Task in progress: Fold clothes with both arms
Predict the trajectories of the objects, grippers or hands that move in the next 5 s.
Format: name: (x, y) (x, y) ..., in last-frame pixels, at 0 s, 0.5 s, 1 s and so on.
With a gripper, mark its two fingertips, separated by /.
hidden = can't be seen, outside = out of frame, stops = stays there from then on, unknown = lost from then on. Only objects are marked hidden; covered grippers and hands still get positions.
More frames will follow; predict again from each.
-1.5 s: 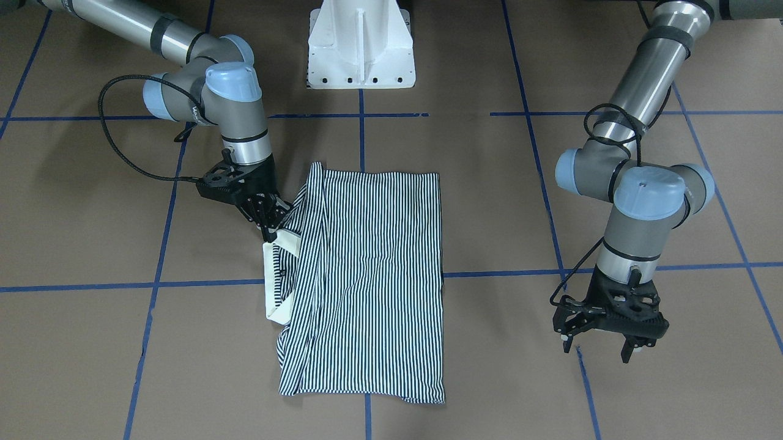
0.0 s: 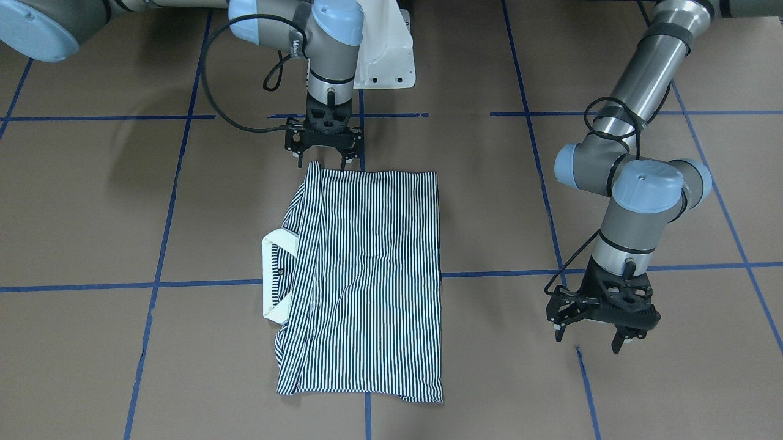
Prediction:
robot's right gripper: (342, 171)/(302, 167) (331, 177)/(309, 176) (323, 177)/(311, 177) (319, 176)/(311, 176) (296, 176)/(296, 176) (280, 172)/(269, 172) (304, 169)/(263, 169) (312, 177)/(282, 177) (310, 175)/(294, 175) (305, 177)/(293, 177) (294, 181)/(294, 181)

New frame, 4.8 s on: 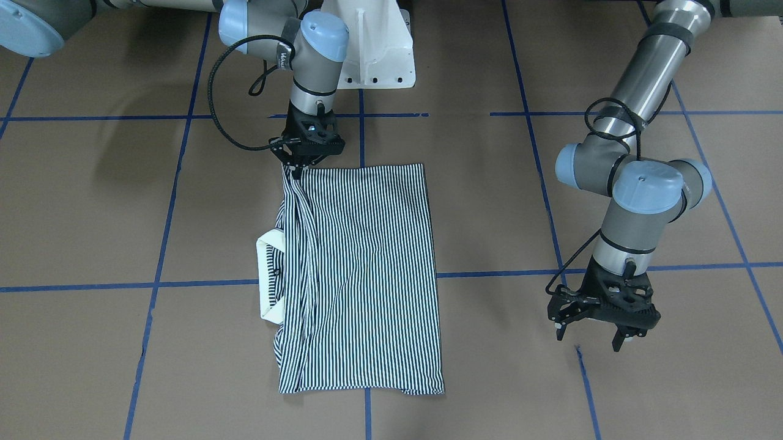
robot's left gripper: (612, 349)/(560, 339) (610, 348)/(558, 338) (607, 347)/(555, 337) (603, 345)/(551, 335) (559, 313)/(512, 302) (465, 203)/(425, 195) (421, 164)/(395, 163) (420, 166)/(398, 167) (423, 169)/(401, 171) (418, 171)/(400, 172) (415, 173)/(398, 174)
robot's right gripper: (299, 179)/(295, 179) (284, 181)/(284, 181) (264, 175)/(264, 175) (287, 170)/(253, 171) (304, 170)/(257, 174) (288, 165)/(249, 169) (273, 166)/(237, 169) stops

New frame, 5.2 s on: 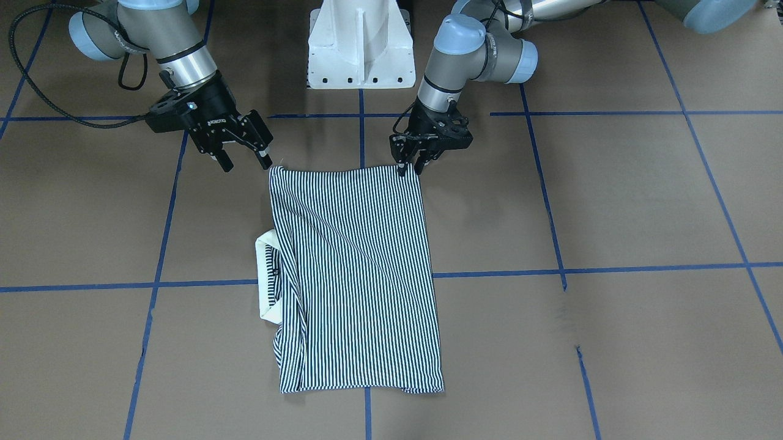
striped shirt with white collar: (352, 279) (352, 279) (352, 279) (352, 279) (352, 279) (352, 279) (352, 279) (352, 279) (355, 272) (359, 247) (363, 196)
robot's left gripper: (415, 174)/(399, 176) (406, 175)/(405, 175) (405, 173)/(404, 173) (402, 172)/(401, 172) (401, 171)/(400, 171) (401, 171)/(400, 171) (401, 171)/(400, 171) (400, 171)/(399, 171) (398, 165)/(397, 165) (400, 124)/(399, 124) (416, 74)/(415, 74)
robot's right gripper: (268, 169)/(232, 172) (275, 168)/(240, 170) (319, 163)/(290, 154) (317, 175)/(291, 163) (305, 186)/(280, 173) (306, 191)/(281, 178) (308, 190)/(285, 178) (300, 188)/(293, 184) (304, 186)/(301, 185) (307, 157)/(305, 156) (298, 99)/(296, 98)

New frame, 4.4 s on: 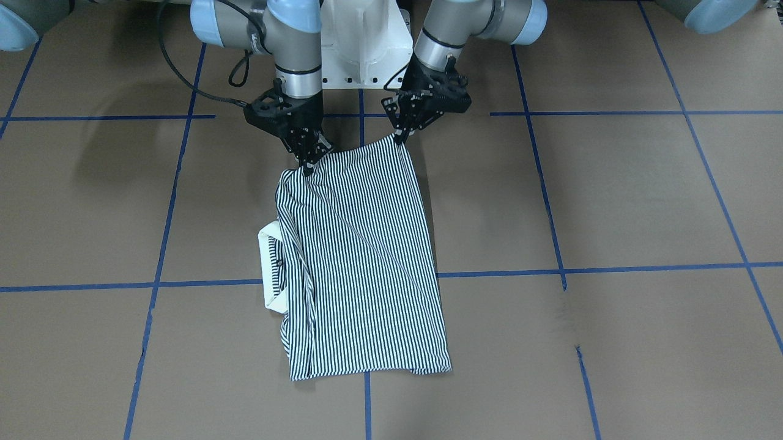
striped shirt with white collar: (358, 262) (362, 210) (366, 187) (368, 219) (368, 221) (368, 224) (368, 224) (368, 224) (368, 224) (367, 232) (366, 238)
robot's left gripper: (398, 142)/(397, 142) (413, 75)/(412, 74) (424, 115)/(423, 115) (436, 188)/(435, 188) (442, 233)/(441, 233) (444, 242)/(443, 242) (488, 250)/(455, 246) (508, 247)/(461, 240) (507, 245)/(460, 240) (506, 244)/(459, 239) (476, 230)/(432, 227)
robot's right gripper: (309, 174)/(306, 173) (297, 101)/(295, 100) (313, 136)/(311, 135) (325, 220)/(323, 218) (325, 247)/(323, 246) (329, 257)/(325, 255) (351, 251)/(320, 240) (367, 227)/(326, 218) (357, 241)/(315, 233) (326, 299)/(281, 286) (292, 331)/(241, 317)

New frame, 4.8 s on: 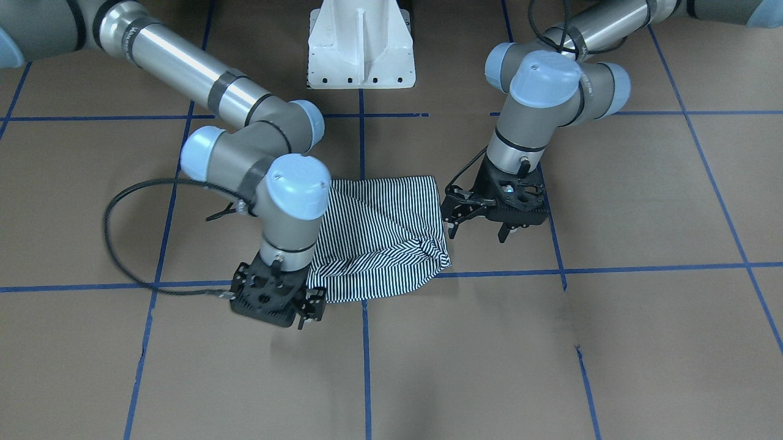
robot's left gripper: (497, 240)/(451, 236) (454, 219)/(411, 217) (444, 233)/(403, 234) (468, 279)/(425, 283) (507, 317)/(460, 318) (518, 270)/(469, 264) (641, 229)/(581, 215) outside/(739, 185) outside/(773, 167) outside outside
robot's right gripper: (300, 327)/(251, 313) (285, 321)/(234, 309) (284, 312)/(233, 301) (285, 308)/(235, 297) (290, 301)/(240, 292) (267, 266)/(216, 261) (101, 222)/(36, 229) outside outside outside outside

